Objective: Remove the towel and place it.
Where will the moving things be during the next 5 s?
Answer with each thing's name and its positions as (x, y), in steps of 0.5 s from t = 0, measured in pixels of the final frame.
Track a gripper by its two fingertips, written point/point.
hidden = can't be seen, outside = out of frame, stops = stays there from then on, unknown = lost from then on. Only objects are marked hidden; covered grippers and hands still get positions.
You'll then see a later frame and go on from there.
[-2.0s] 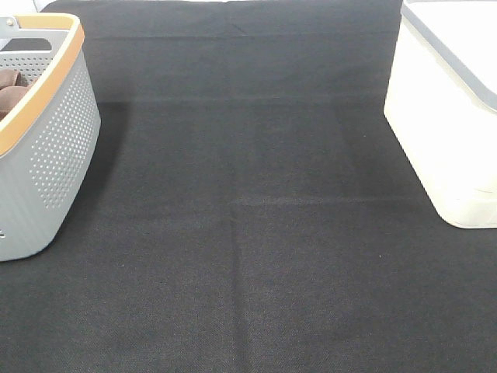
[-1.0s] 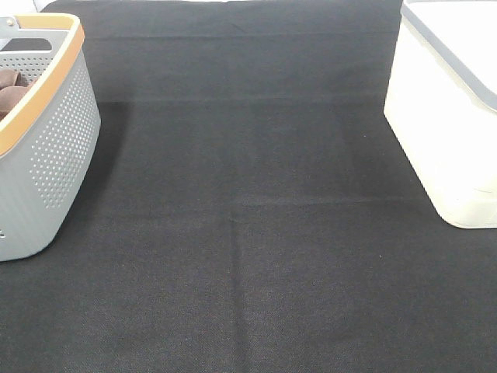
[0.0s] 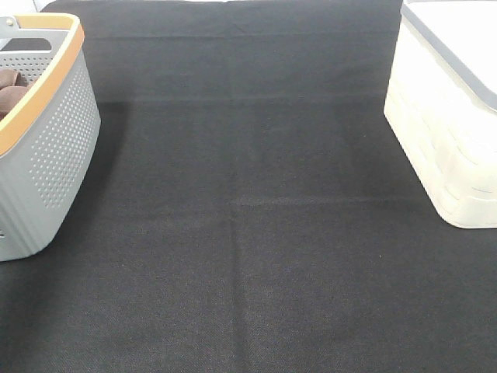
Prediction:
brown towel: (11, 99) (11, 99) (11, 99) (11, 98) (10, 95) (12, 77) (45, 39) (149, 35) (192, 38) (222, 45) (274, 60)
right gripper: outside outside outside outside outside outside outside outside outside (367, 81)/(367, 102) (308, 72)/(310, 91)

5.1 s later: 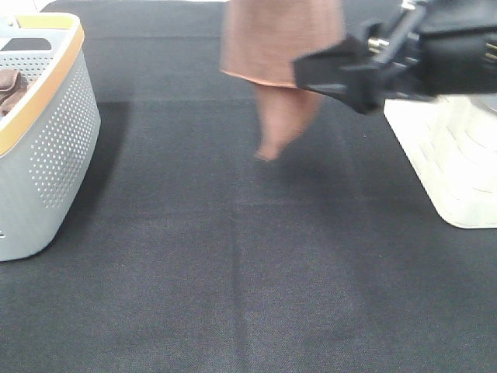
brown towel: (283, 62) (232, 52) (264, 58) (244, 52) (261, 53) (247, 57) (253, 55) (251, 57) (254, 58) (250, 86) (255, 78)
right gripper: (295, 64)/(297, 82) (221, 61)/(225, 77) (226, 59)/(233, 75) (243, 81)/(248, 98) (262, 76)/(266, 95) (268, 91)/(271, 110) (263, 63)/(266, 83) (266, 56)/(269, 75) (263, 62)/(266, 82) (240, 99)/(247, 115) outside

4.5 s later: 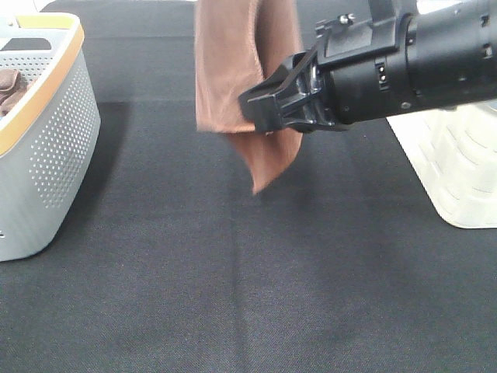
brown towel: (250, 87) (254, 78) (259, 70) (248, 68) (255, 108) (249, 147) (249, 172) (250, 197) (247, 205) (244, 208) (244, 208)
left gripper: outside outside outside outside (151, 66)/(157, 64) (139, 125)/(149, 124) (137, 174)/(149, 173) (134, 223)/(150, 221) (93, 157)/(144, 170) (42, 63)/(137, 93) outside
right gripper: (240, 99)/(247, 115) outside outside outside (302, 90)/(309, 95) (322, 161)/(335, 160) (326, 194)/(349, 189) (329, 228)/(362, 218) (332, 194)/(372, 183) (335, 144)/(381, 131) (412, 79)/(469, 72)

